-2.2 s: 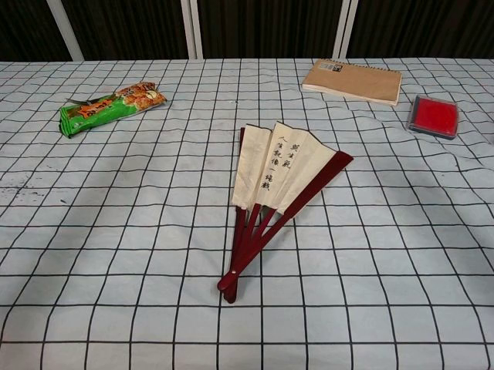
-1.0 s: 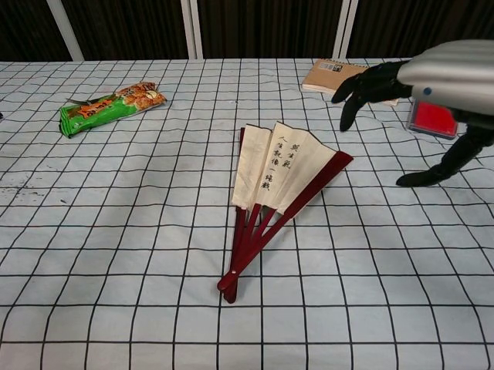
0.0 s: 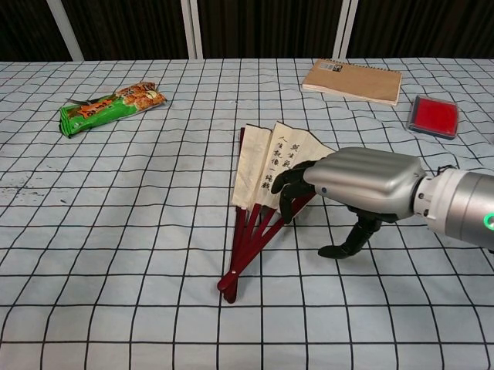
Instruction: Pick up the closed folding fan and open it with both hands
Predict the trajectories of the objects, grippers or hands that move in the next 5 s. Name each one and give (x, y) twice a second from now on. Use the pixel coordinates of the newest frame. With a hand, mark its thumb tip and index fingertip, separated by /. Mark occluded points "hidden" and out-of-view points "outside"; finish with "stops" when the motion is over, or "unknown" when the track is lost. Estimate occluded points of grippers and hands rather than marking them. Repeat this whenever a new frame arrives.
paper folding fan with red ribs: (276, 187) (276, 187) (277, 188) (281, 193) (283, 198) (279, 193) (266, 160) (247, 106) (222, 61) (201, 32) (210, 30)
right robot hand: (318, 252)/(287, 223) (304, 249)/(276, 220) (297, 252)/(269, 225) (296, 253)/(279, 234) (291, 245)/(285, 237) (285, 232)/(279, 226) (269, 185)/(261, 176) (252, 97)/(234, 88) (225, 26)/(211, 15) outside outside

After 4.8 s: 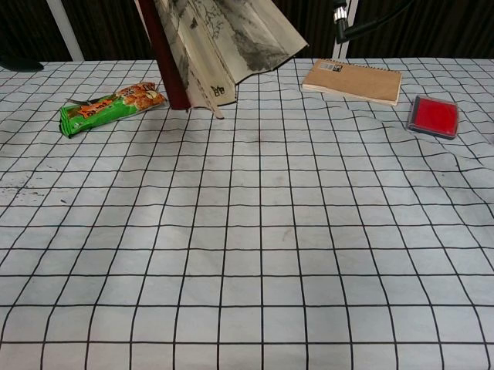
paper folding fan with red ribs: (210, 27) (210, 35) (208, 40) (207, 46) (198, 52) (198, 55) (187, 48) (205, 31) (245, 18) (285, 31) (299, 39)
left robot hand: (43, 67)/(42, 4) (110, 111)/(117, 52) (140, 132)/(147, 80) (171, 141)/(168, 89) (191, 150)/(179, 104) (202, 126)/(183, 112) (147, 83)/(133, 71) (96, 36)/(86, 26) (70, 2)/(63, 0) (83, 0)/(78, 0) (96, 2)/(91, 0)

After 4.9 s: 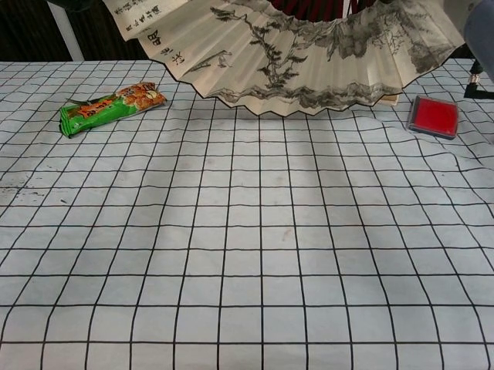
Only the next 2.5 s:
paper folding fan with red ribs: (297, 37) (305, 48) (239, 119) (228, 139) (207, 177) (208, 177)
left robot hand: (94, 0)/(90, 0) (102, 8)/(99, 0) (98, 37)/(103, 12) (69, 83)/(83, 68) outside outside
right robot hand: (381, 0)/(375, 0) (390, 22)/(383, 9) (384, 76)/(394, 8) (416, 134)/(403, 42) (437, 150)/(472, 88) outside

